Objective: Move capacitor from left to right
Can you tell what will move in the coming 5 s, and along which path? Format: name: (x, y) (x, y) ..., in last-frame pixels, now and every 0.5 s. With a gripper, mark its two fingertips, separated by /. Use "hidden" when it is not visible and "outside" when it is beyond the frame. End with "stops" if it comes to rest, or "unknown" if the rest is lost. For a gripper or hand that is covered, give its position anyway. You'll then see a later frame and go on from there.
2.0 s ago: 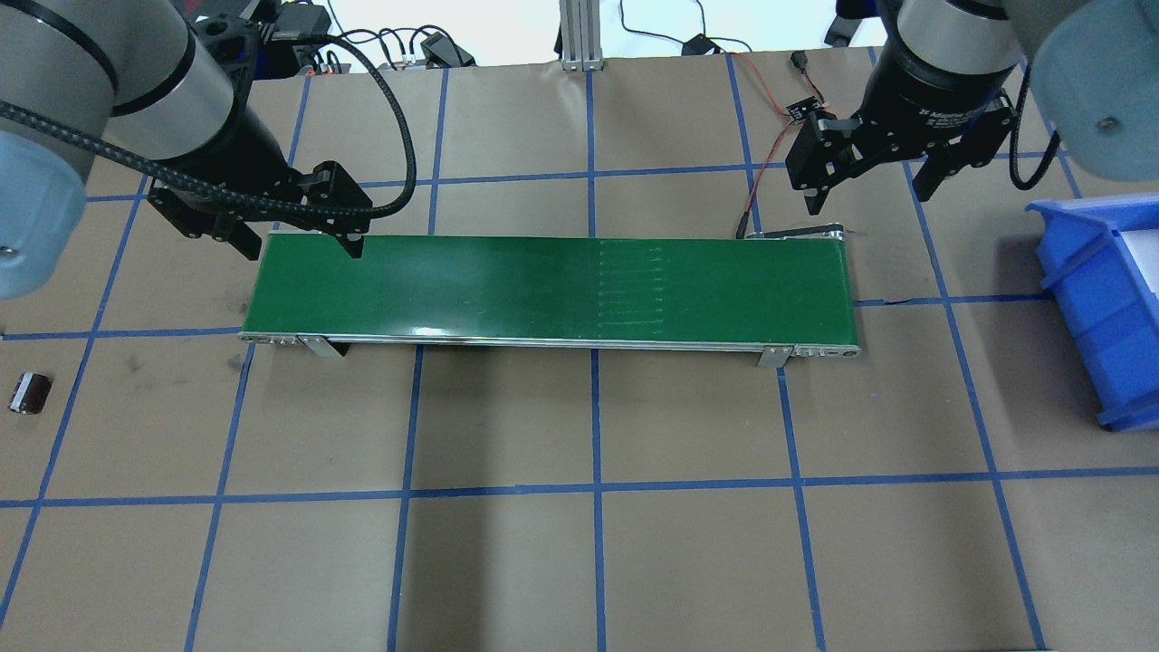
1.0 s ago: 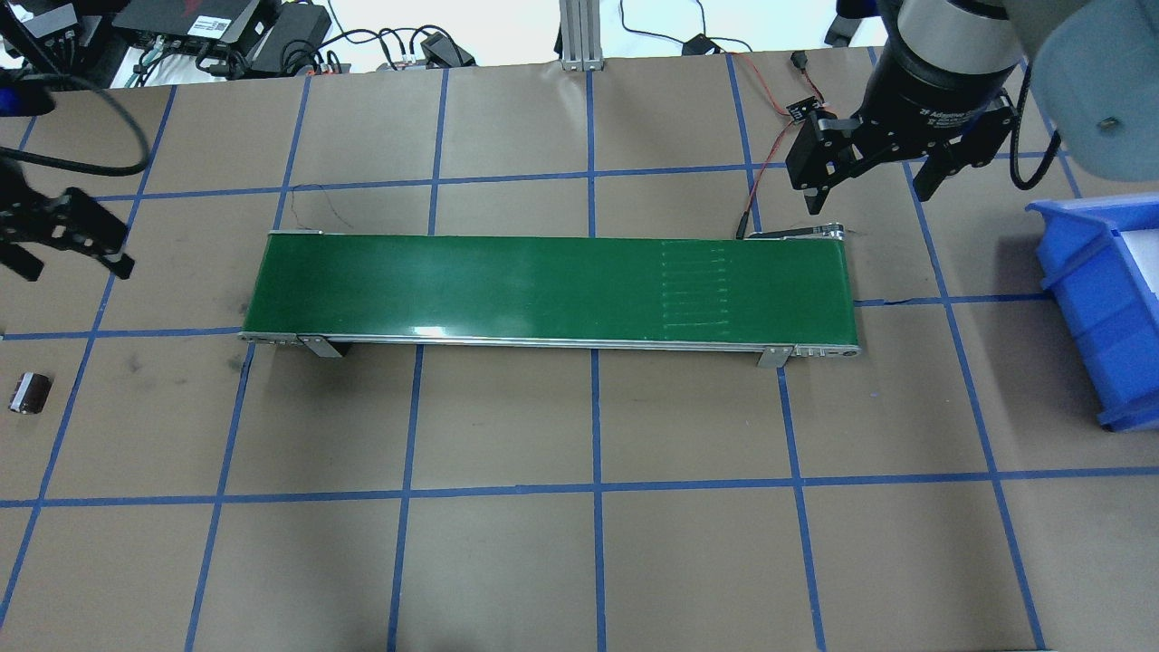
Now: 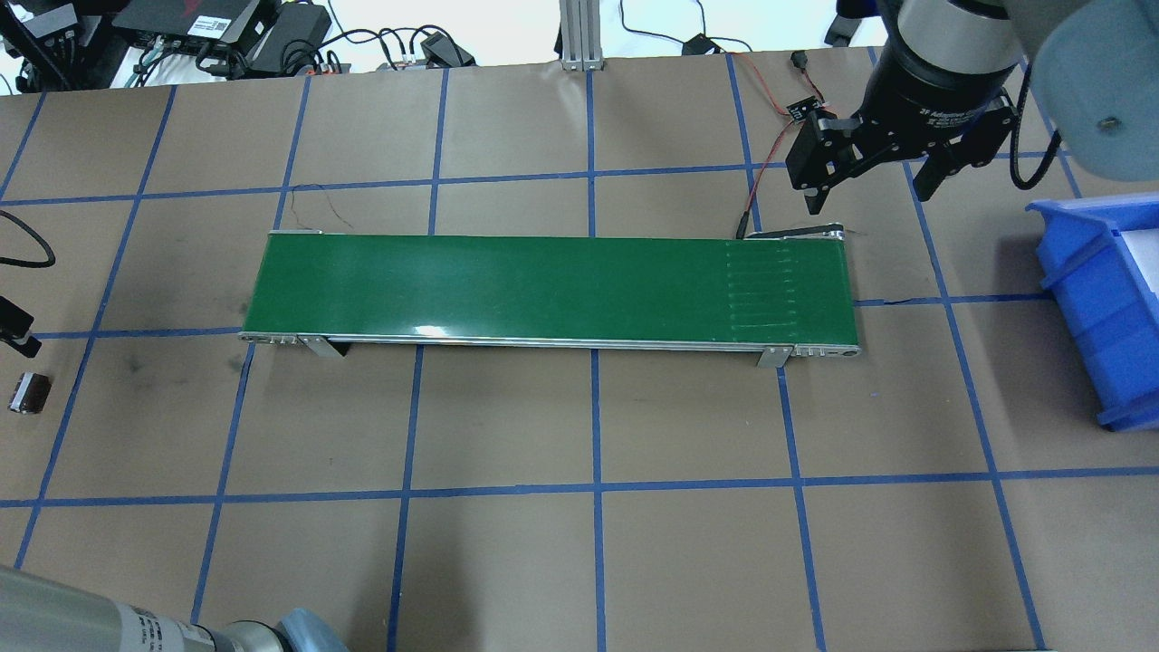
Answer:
small dark capacitor: (31, 393) (31, 393) (31, 393) (31, 393) (26, 390) (11, 381) (40, 291) (172, 215) (262, 217) (285, 250) (303, 259)
robot's left gripper: outside/(35, 354) outside/(47, 372) outside/(51, 387) outside/(54, 396) (3, 406)/(48, 408) (5, 404)/(28, 405) (18, 306)/(43, 310) (168, 218)/(193, 220) (260, 237)/(283, 236) (279, 269)/(301, 268) (282, 276)/(305, 274)

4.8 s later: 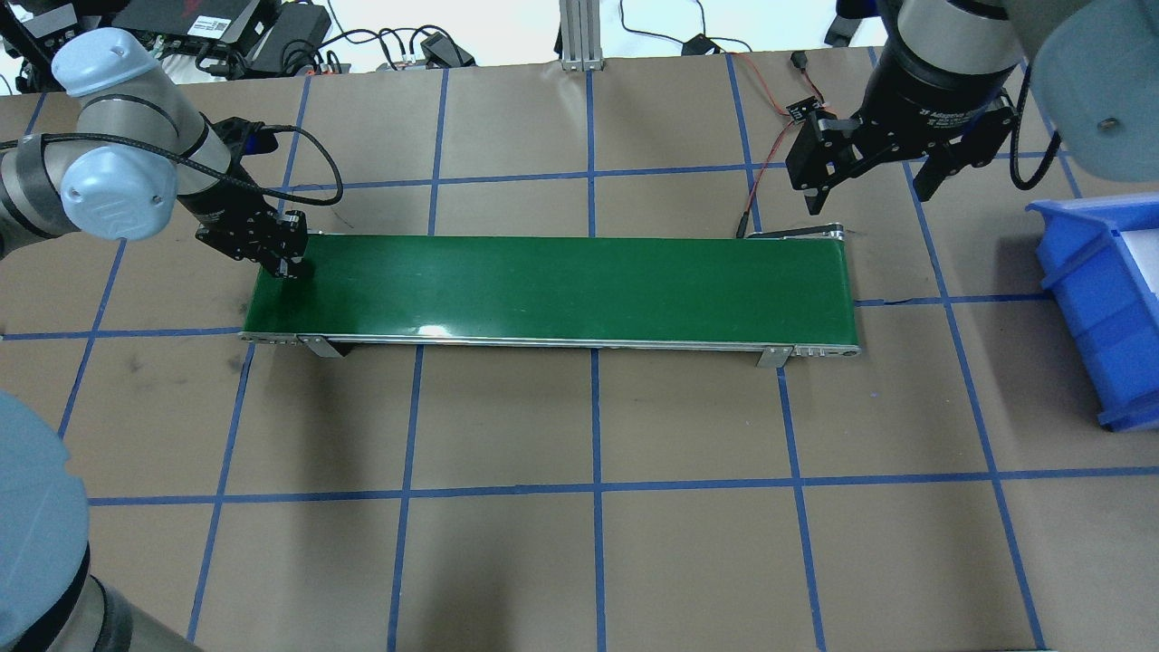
small dark capacitor: (292, 259) (327, 260) (365, 261) (400, 261) (431, 261) (464, 263) (497, 263) (529, 263) (563, 263) (594, 264) (627, 264)
robot's left gripper: (283, 276)/(305, 274) (258, 272)/(312, 265) (194, 265)/(269, 255) (148, 279)/(235, 269) (134, 286)/(223, 278) (134, 288)/(223, 281) (128, 287)/(218, 280) (126, 286)/(217, 277) (143, 294)/(232, 283) stops
robot's right gripper: (813, 202)/(913, 189) (813, 202)/(913, 189) (813, 204)/(912, 192) (803, 216)/(898, 204) (759, 230)/(838, 223) (743, 259)/(814, 253) (737, 264)/(806, 260) (717, 257)/(784, 255) (712, 266)/(778, 266) (702, 261)/(767, 265) (700, 259)/(766, 264)

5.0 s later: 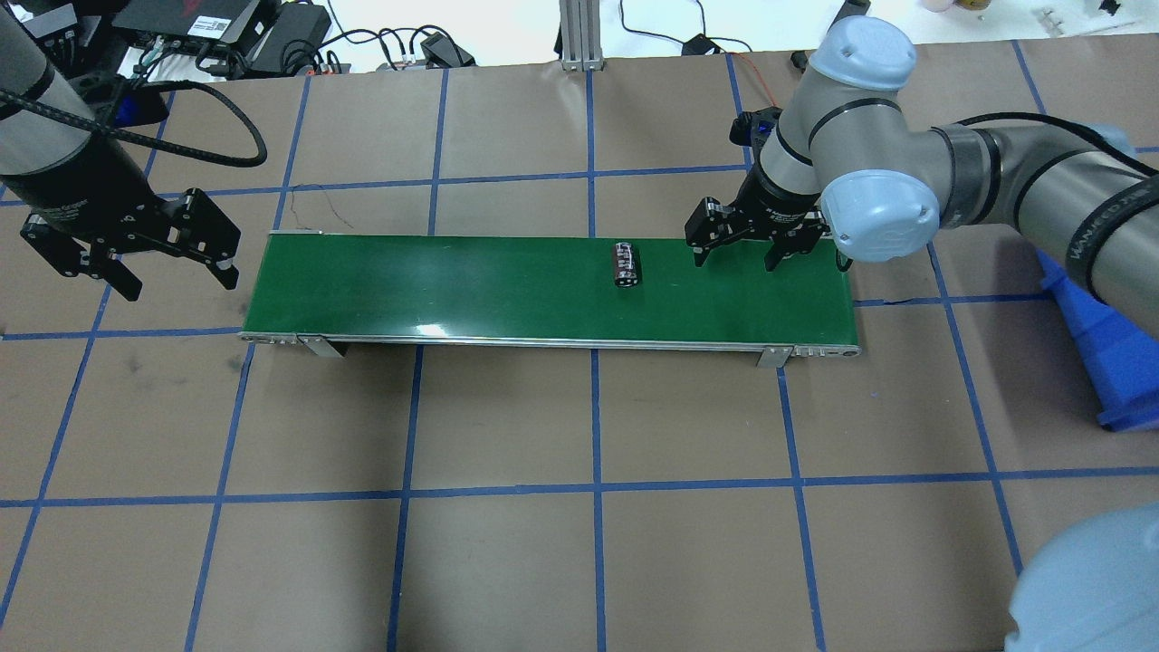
small dark capacitor: (625, 264) (660, 264) (695, 265) (730, 267) (755, 268) hidden hidden hidden (1157, 284) stops
robot's left gripper: (141, 294)/(231, 283) (135, 296)/(225, 286) (134, 296)/(225, 285) (135, 298)/(226, 287) (132, 300)/(223, 290) (131, 300)/(223, 290) (131, 301)/(223, 290) (120, 295)/(213, 285) (104, 294)/(199, 285) (110, 290)/(205, 278) (118, 294)/(212, 278)
robot's right gripper: (701, 259)/(766, 264) (699, 260)/(764, 264) (697, 260)/(762, 265) (705, 270)/(765, 271) (757, 274)/(780, 271) (931, 215)/(959, 209) outside outside outside outside (1120, 178)/outside

